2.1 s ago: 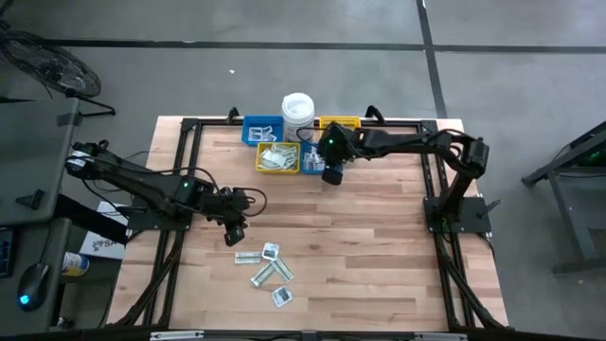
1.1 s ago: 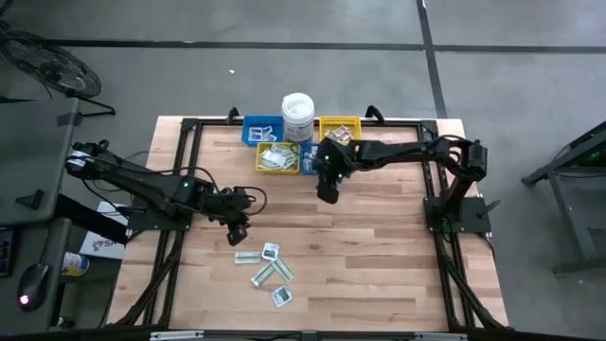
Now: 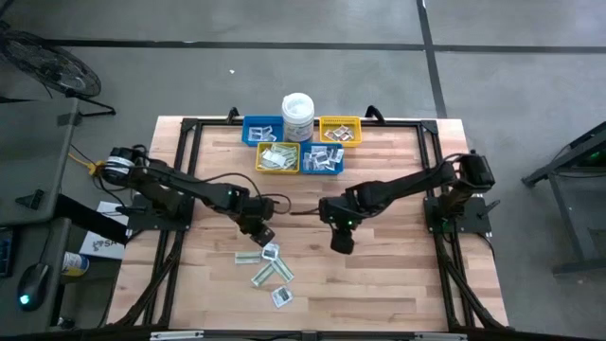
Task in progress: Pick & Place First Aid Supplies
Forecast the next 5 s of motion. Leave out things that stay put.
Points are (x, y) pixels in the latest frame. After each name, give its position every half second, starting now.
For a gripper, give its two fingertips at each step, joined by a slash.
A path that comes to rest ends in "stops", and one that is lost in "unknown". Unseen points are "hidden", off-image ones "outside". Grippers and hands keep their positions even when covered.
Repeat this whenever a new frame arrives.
robot's right gripper: (336, 237)/(338, 229) (340, 250)/(341, 241) (316, 257)/(316, 247) (292, 263)/(292, 262) (281, 259)/(281, 259) (275, 256)/(275, 256) (275, 259)/(275, 259) (276, 261)/(276, 261) (275, 258)/(275, 258) (274, 256)/(274, 256) (272, 263)/(272, 261)

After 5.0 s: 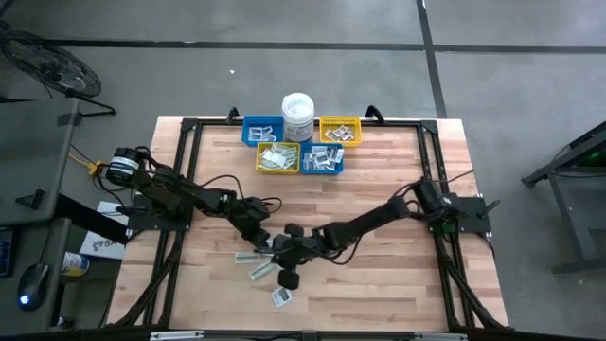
small square white packet: (270, 247) (274, 229) (292, 193) (305, 163) (315, 156) stops
robot's left gripper: (262, 248)/(262, 248) (269, 234)/(269, 234) (293, 195)/(293, 195) (301, 165)/(301, 165) (313, 158)/(313, 158) (310, 157)/(311, 159) (305, 160)/(309, 165) (289, 158)/(294, 163) (275, 191)/(279, 198) (261, 243)/(266, 250) (266, 271)/(270, 279)
robot's right gripper: (272, 263)/(272, 261) (286, 239)/(286, 238) (298, 202)/(298, 202) (306, 174)/(306, 174) (339, 160)/(339, 160) (349, 163)/(349, 163) (354, 167)/(354, 167) (356, 175)/(356, 174) (351, 201)/(351, 201) (323, 249)/(323, 249) (288, 290)/(288, 290)

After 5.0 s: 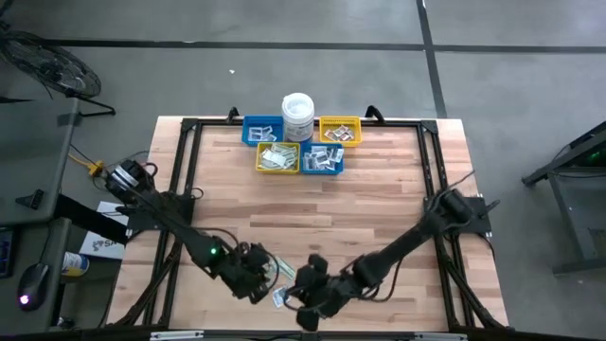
small square white packet: (282, 296) (282, 296) (282, 296) (282, 296) (282, 296) (282, 296) (283, 296) (285, 293) (291, 287) (296, 280) (303, 259)
robot's left gripper: (266, 271)/(270, 279) (266, 284)/(269, 292) (267, 284)/(270, 292) (267, 284)/(270, 292) (269, 286)/(272, 294) (271, 290)/(275, 297) (276, 293)/(281, 299) (279, 290)/(279, 290) (278, 291)/(278, 291) (281, 290)/(281, 290) (304, 252)/(304, 252)
robot's right gripper: (288, 290)/(288, 290) (288, 301)/(288, 301) (288, 300)/(288, 300) (289, 299)/(289, 299) (292, 296)/(292, 296) (292, 296)/(292, 296) (292, 296)/(292, 296) (292, 296)/(292, 296) (291, 298)/(291, 298) (305, 263)/(305, 263) (327, 217)/(327, 217)

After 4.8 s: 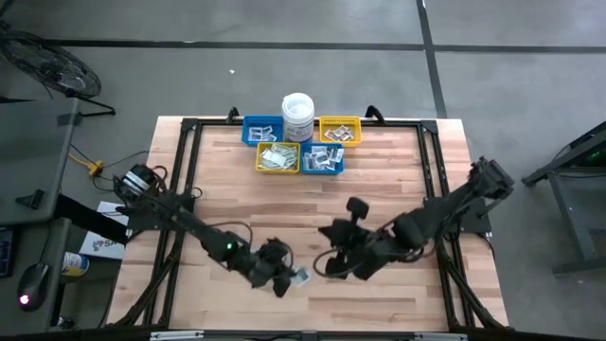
small square white packet: (299, 277) (309, 232) (319, 187) (320, 166) (323, 159) stops
robot's left gripper: (295, 275)/(295, 275) (311, 220)/(311, 220) (314, 181)/(314, 181) (313, 151)/(313, 151) (323, 147)/(323, 147) (316, 150)/(316, 150) (316, 150)/(317, 156) (310, 163)/(312, 170) (305, 184)/(308, 191) (305, 211)/(308, 218) (303, 226)/(308, 234)
robot's right gripper: (320, 230)/(320, 230) (336, 198)/(336, 198) (338, 173)/(338, 173) (335, 158)/(335, 158) (335, 155)/(335, 155) (341, 146)/(341, 146) (340, 148)/(340, 148) (340, 155)/(340, 155) (369, 173)/(369, 173) (361, 214)/(361, 214) (367, 213)/(367, 213)

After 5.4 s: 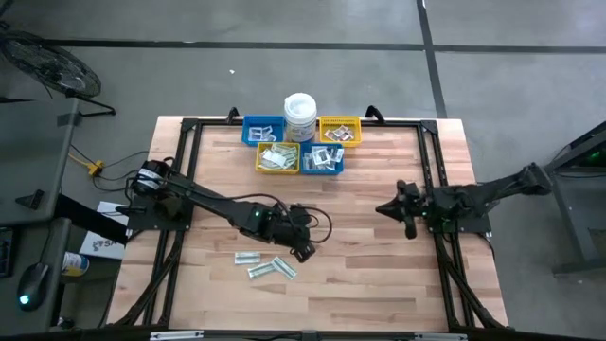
long wrapped bandage: (284, 268) (284, 268) (284, 268) (284, 268) (284, 269) (286, 272) (287, 271) (290, 260) (291, 240) (289, 197) (283, 163)
robot's left gripper: (304, 227)/(308, 234) (305, 226)/(310, 234) (291, 239)/(294, 246) (277, 250)/(283, 255) (273, 259)/(278, 263) (273, 264)/(278, 267) (275, 265)/(275, 265) (283, 259)/(283, 259) (285, 240)/(285, 240) (279, 194)/(279, 194) (273, 153)/(273, 153)

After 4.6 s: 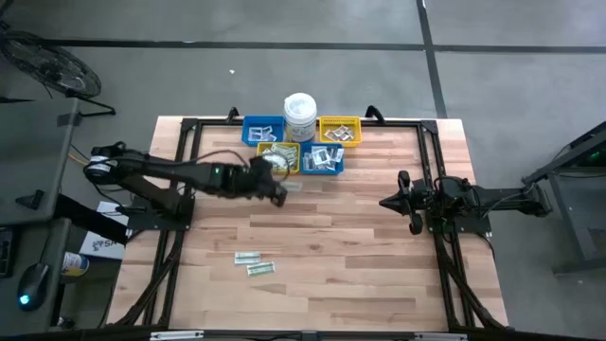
long wrapped bandage: (289, 186) (282, 157) stops
robot's left gripper: (278, 184)/(278, 184) (272, 149)/(272, 149) (271, 148)/(271, 148) (271, 153)/(272, 153) (260, 153)/(266, 155) (248, 166)/(254, 168) (245, 194)/(252, 197) (237, 234)/(244, 235) (232, 253)/(239, 253) (227, 255)/(234, 254) (232, 256)/(238, 256)

